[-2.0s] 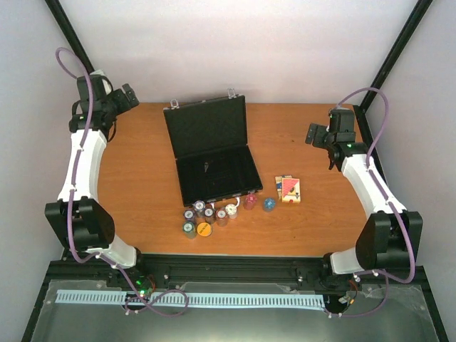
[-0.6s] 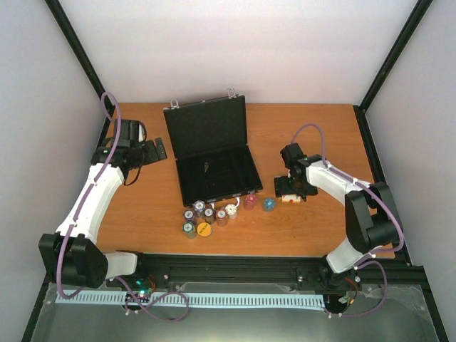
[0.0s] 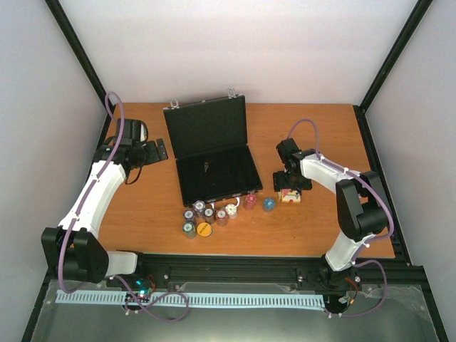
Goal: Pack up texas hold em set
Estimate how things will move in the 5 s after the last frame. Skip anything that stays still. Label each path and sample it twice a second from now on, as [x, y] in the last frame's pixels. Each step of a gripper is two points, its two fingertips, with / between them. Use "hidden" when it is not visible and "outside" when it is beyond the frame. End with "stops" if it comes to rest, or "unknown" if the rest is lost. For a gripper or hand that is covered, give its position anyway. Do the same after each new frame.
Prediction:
red card deck: [291, 190] [292, 190] [290, 166] [255, 151] [224, 154] [212, 158] stops
robot's left gripper: [140, 157]/[166, 150] [140, 158]/[166, 150] [140, 158]/[166, 151] [139, 161]/[165, 154] [129, 161]/[157, 153] [123, 158]/[151, 149] stops
robot's right gripper: [279, 188]/[300, 187] [282, 188]/[299, 187] [279, 163]/[297, 162] [247, 142]/[263, 148] [212, 146]/[226, 156] [210, 148]/[220, 160] [207, 146]/[218, 166] [205, 149]/[221, 167] [195, 146]/[219, 148] [190, 149]/[212, 143] [193, 158]/[214, 151]

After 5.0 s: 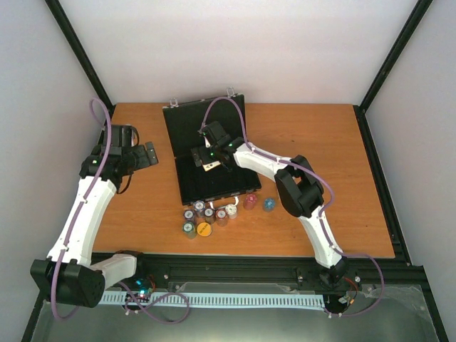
blue and yellow card deck: hidden [285, 187] [285, 187] [285, 187] [285, 187] [285, 187] [286, 187] [286, 187] [264, 170] [232, 152] [217, 167]
robot's right gripper: [193, 157]/[214, 151] [190, 151]/[211, 144] [192, 156]/[212, 150] [193, 157]/[213, 151] [216, 151]/[240, 145] [270, 182]/[295, 180] [274, 192]/[298, 189] [279, 189]/[291, 188] [266, 150]/[281, 153] [213, 148]/[226, 156] [210, 158]/[220, 171]

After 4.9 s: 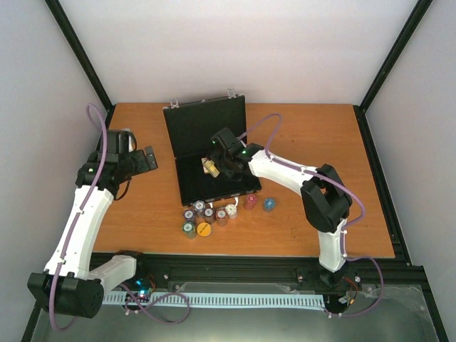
blue and yellow card deck: [217, 165] [217, 176] [215, 180] [216, 180] [217, 182] [219, 184] stops
robot's right gripper: [210, 157]/[221, 169] [211, 168]/[220, 181] [210, 170]/[222, 187] [204, 155]/[221, 170] [193, 166]/[213, 170] [201, 174]/[222, 176] [208, 162]/[232, 156] [252, 188]/[278, 181] [258, 208]/[279, 202] [262, 207]/[277, 203] [267, 206]/[276, 203]

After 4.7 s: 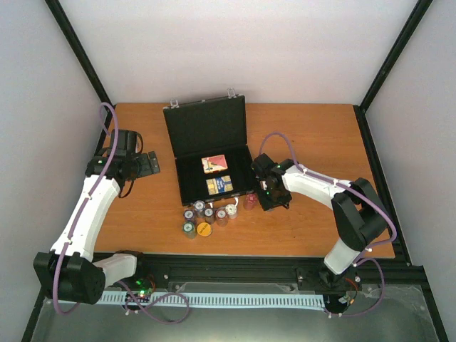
blue chip stack: [269, 204] hidden hidden hidden hidden [244, 159] stops
robot's right gripper: [265, 207]/[276, 203] [267, 189]/[277, 187] [248, 161]/[257, 159] [241, 151]/[250, 150] [238, 154]/[253, 152] [238, 151]/[258, 147] [243, 209]/[262, 200] [246, 208]/[257, 203] [244, 185]/[253, 181] [247, 173]/[256, 170] [246, 173]/[254, 170]

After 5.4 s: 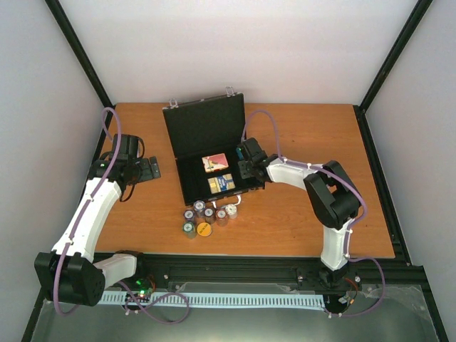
robot's right gripper: [245, 167]/[253, 165] [244, 172]/[263, 167] [233, 169]/[252, 160] [226, 210]/[240, 198] [222, 218]/[232, 203] [212, 223]/[221, 208] [216, 222]/[225, 208] [218, 218]/[223, 210] [220, 190]/[227, 182] [233, 159]/[241, 155] [236, 144]/[245, 140]

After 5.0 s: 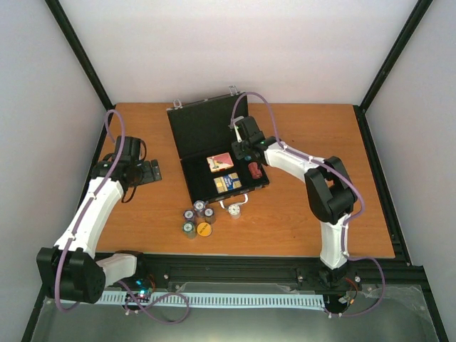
white chip stack: [234, 212] [234, 212] hidden hidden hidden hidden hidden hidden hidden [246, 177] [245, 175]
robot's right gripper: [236, 145]/[245, 141] [233, 145]/[242, 142] [236, 157]/[250, 152] [226, 168]/[243, 156] [226, 218]/[240, 203] [231, 213]/[236, 207] [239, 173]/[247, 168] [242, 166]/[250, 162] [238, 171]/[250, 166] [235, 163]/[251, 155] [205, 212]/[220, 193]

